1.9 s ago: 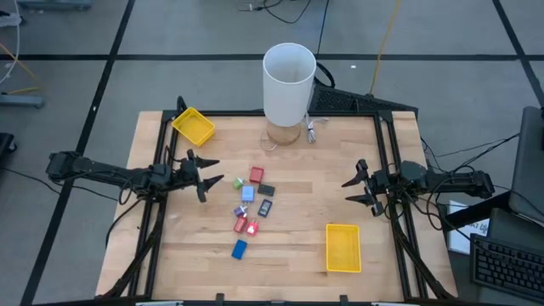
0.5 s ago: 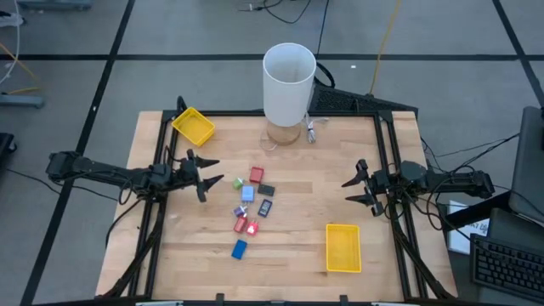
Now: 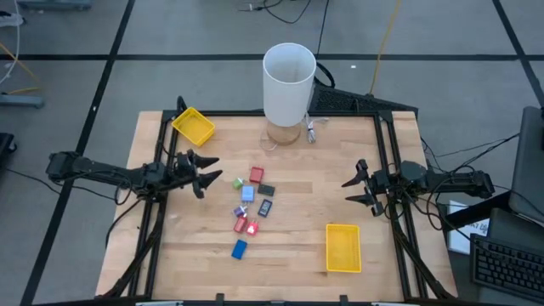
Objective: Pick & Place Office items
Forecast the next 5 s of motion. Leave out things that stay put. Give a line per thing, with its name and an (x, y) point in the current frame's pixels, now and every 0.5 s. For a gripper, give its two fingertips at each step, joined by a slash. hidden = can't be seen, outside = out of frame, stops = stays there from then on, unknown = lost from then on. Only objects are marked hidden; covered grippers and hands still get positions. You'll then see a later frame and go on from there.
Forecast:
small green charger plug: (238, 183) (238, 183) (238, 183) (238, 183) (238, 183) (238, 182) (239, 180) (247, 177) (261, 184) (266, 187) (275, 196)
robot's left gripper: (220, 160)/(223, 171) (221, 169)/(227, 180) (230, 175)/(236, 187) (235, 177)/(241, 189) (235, 178)/(242, 189) (235, 179)/(242, 188) (238, 180)/(241, 185) (255, 174)/(258, 179) (264, 183)/(264, 190) (269, 189)/(268, 195) (278, 198)/(277, 203)
robot's right gripper: (345, 199)/(342, 188) (345, 199)/(342, 188) (345, 199)/(342, 188) (345, 199)/(342, 188) (345, 199)/(342, 188) (345, 199)/(342, 188) (345, 199)/(342, 188) (346, 198)/(342, 188) (350, 187)/(346, 176) (328, 182)/(328, 171) (291, 187)/(291, 175)

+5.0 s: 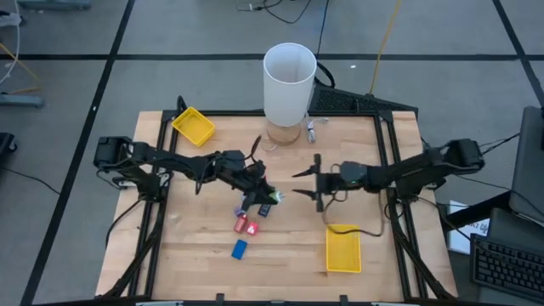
small green charger plug: (275, 196) (273, 196) (272, 196) (273, 195) (282, 198) (315, 218) (337, 239) (341, 241) (344, 242) (343, 242) (338, 240)
robot's left gripper: (278, 198)/(277, 203) (276, 197)/(275, 201) (276, 197)/(275, 202) (276, 193)/(274, 200) (272, 177)/(266, 186) (242, 168)/(239, 185) (220, 174)/(218, 191) (217, 170)/(217, 185) stops
robot's right gripper: (291, 187)/(291, 175) (271, 202)/(269, 185) (270, 200)/(268, 190) (270, 200)/(269, 192) (277, 198)/(277, 190) (316, 224)/(313, 216) (338, 249)/(334, 241) (340, 245)/(338, 238) (343, 247)/(341, 237) stops

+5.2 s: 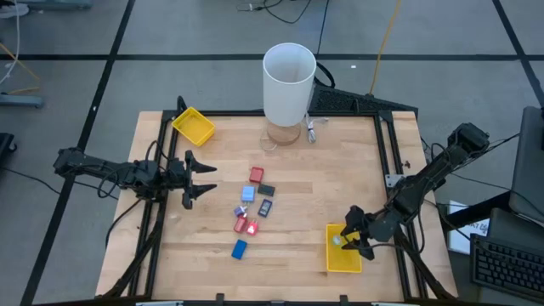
large red charger: (256, 174) (256, 174) (256, 174) (256, 174) (256, 174) hidden hidden hidden hidden (259, 177) (237, 169)
robot's left gripper: (218, 170)/(218, 185) (217, 170)/(218, 185) (219, 169)/(221, 182) (231, 177)/(235, 189) (241, 170)/(252, 178) (250, 170)/(263, 177) (251, 168)/(264, 176) (251, 168)/(260, 174) (254, 169)/(262, 176) (257, 175)/(263, 185) (236, 168)/(241, 175)
robot's right gripper: (342, 248)/(341, 236) (330, 242)/(325, 227) (324, 221)/(321, 204) (323, 166)/(332, 152) (329, 158)/(341, 144) (329, 158)/(341, 145) (329, 158)/(341, 144) (329, 158)/(341, 145) (329, 155)/(342, 142) (326, 158)/(338, 145) (324, 159)/(336, 146)

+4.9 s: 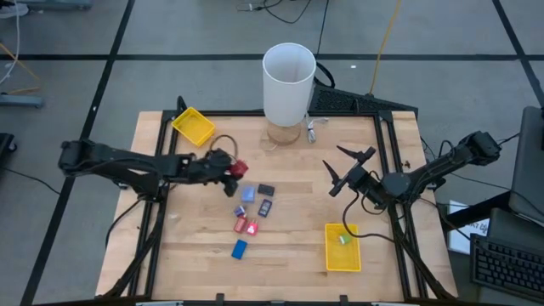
large red charger: (239, 169) (241, 182) (247, 195) (252, 207) (256, 206) (263, 203) (266, 200) (270, 203) (273, 205) (273, 205) (281, 206)
robot's left gripper: (236, 167)/(243, 175) (242, 184)/(243, 191) (249, 200)/(246, 209) (256, 208)/(252, 217) (258, 205)/(256, 213) (265, 201)/(263, 211) (268, 197)/(267, 206) (275, 201)/(274, 210) (274, 204)/(272, 213) (270, 201)/(266, 209) (271, 191)/(268, 203)
robot's right gripper: (325, 159)/(337, 146) (306, 186)/(309, 169) (282, 206)/(281, 189) (273, 208)/(271, 192) (271, 209)/(269, 192) (272, 212)/(269, 196) (271, 211)/(269, 194) (272, 212)/(269, 196) (272, 209)/(270, 200) (273, 207)/(272, 199) (283, 208)/(281, 201)

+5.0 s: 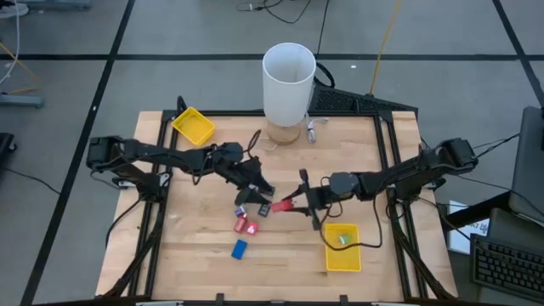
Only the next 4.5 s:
large red charger: (281, 206) (299, 210) (311, 220) (326, 242) (338, 250) (340, 254) stops
robot's left gripper: (271, 191)/(268, 203) (234, 171)/(235, 188) (218, 168)/(221, 184) stops
robot's right gripper: (283, 208)/(281, 201) (302, 210)/(300, 202) (316, 225)/(312, 218) (329, 245)/(326, 239) (346, 257)/(343, 252) (342, 257)/(339, 249) (341, 258)/(338, 249) (332, 248)/(328, 239) (311, 214)/(310, 203) (304, 181)/(306, 169)

